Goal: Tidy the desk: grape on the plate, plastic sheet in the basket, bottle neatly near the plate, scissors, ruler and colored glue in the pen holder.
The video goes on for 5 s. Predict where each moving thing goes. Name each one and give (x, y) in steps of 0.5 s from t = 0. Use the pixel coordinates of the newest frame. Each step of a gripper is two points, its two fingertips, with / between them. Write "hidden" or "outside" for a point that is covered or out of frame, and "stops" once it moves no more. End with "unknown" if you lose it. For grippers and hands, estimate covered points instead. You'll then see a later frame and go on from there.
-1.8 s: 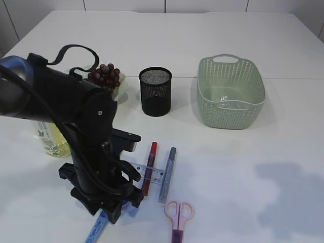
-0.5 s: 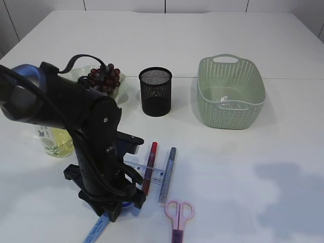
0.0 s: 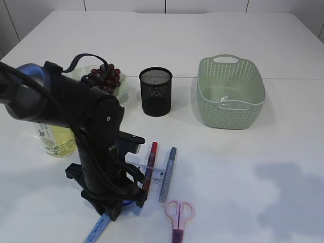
blue scissors: (107, 219) (112, 214) (111, 217) (98, 231) (94, 233) (98, 228) (107, 201) (129, 151) (141, 90) (147, 34) (159, 29)
robot's left gripper: (106, 214)/(113, 218) (109, 213)/(117, 216) (107, 217)/(114, 220) (95, 228)/(103, 231) (90, 229)/(98, 232) (94, 226)/(102, 230) (100, 202)/(108, 205) (123, 151)/(131, 153) (145, 85)/(153, 86) (145, 37)/(152, 37) (154, 31)/(160, 32)

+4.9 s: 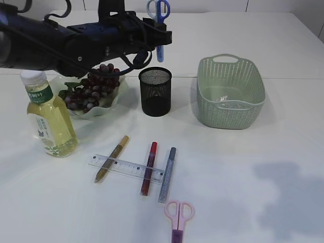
blue scissors: (159, 28) (158, 35) (157, 42) (156, 47) (155, 50) (154, 53) (153, 56) (155, 70) (157, 89) (154, 93) (154, 93)
robot's left gripper: (154, 30)/(161, 31) (155, 41)/(161, 41) (153, 47)/(159, 48) (153, 47)/(159, 48) (152, 49)/(157, 49) (151, 54)/(157, 54) (150, 56)/(156, 57) (150, 58)/(156, 58) (149, 57)/(157, 58) (148, 52)/(157, 53) (133, 45)/(143, 46)

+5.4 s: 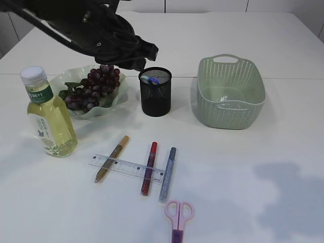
robot's left gripper: (129, 64)/(141, 66) (116, 97)/(129, 100) (93, 115)/(107, 119) (78, 96)/(93, 99) (68, 85)/(83, 88) (52, 69)/(67, 72) (29, 51)/(44, 55) (15, 43)/(29, 46) (15, 43)/(28, 47) (14, 42)/(28, 47) (12, 41)/(26, 46)
robot's right gripper: outside outside outside (288, 217)/outside (250, 224)/(292, 227) (216, 222)/(257, 229) (171, 229)/(211, 233) (173, 238)/(211, 239) (164, 236)/(198, 235) (161, 238)/(193, 237) (159, 235)/(192, 237)

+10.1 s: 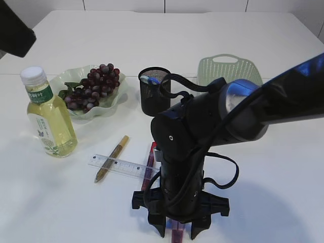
pink scissors: (178, 226) (178, 226) (178, 226) (181, 226) (182, 226) (183, 226) (184, 226) (182, 227) (179, 227) (176, 223) (173, 199)
robot's right gripper: (164, 235)/(191, 237) (166, 234)/(188, 235) (168, 233)/(188, 234) (171, 235)/(189, 235) (171, 233)/(186, 234) (173, 233)/(185, 234) (177, 235)/(189, 234) (179, 237)/(190, 234) (175, 242)/(186, 237) (173, 235)/(183, 228) (167, 209)/(177, 202)

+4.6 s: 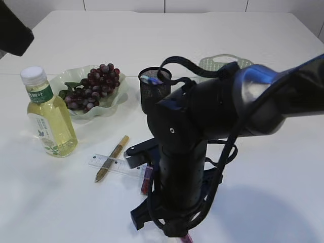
pink scissors: (176, 221) (171, 190) (164, 142) (158, 87) (170, 34) (157, 27) (154, 25) (153, 41) (153, 49) stops
robot's left gripper: (10, 39)/(23, 44) (8, 38)/(22, 44) (7, 38)/(21, 43) (7, 38)/(20, 43) (7, 38)/(20, 43) (7, 38)/(20, 43) (8, 33)/(21, 39) (7, 31)/(21, 37) (9, 27)/(22, 33) stops
robot's right gripper: (172, 231)/(182, 225) (164, 194)/(174, 188) (161, 137)/(171, 131) (156, 89)/(165, 84) (167, 36)/(177, 32) (155, 28)/(164, 25) (151, 27)/(159, 24) (150, 46)/(157, 43) (151, 51)/(158, 49) stops

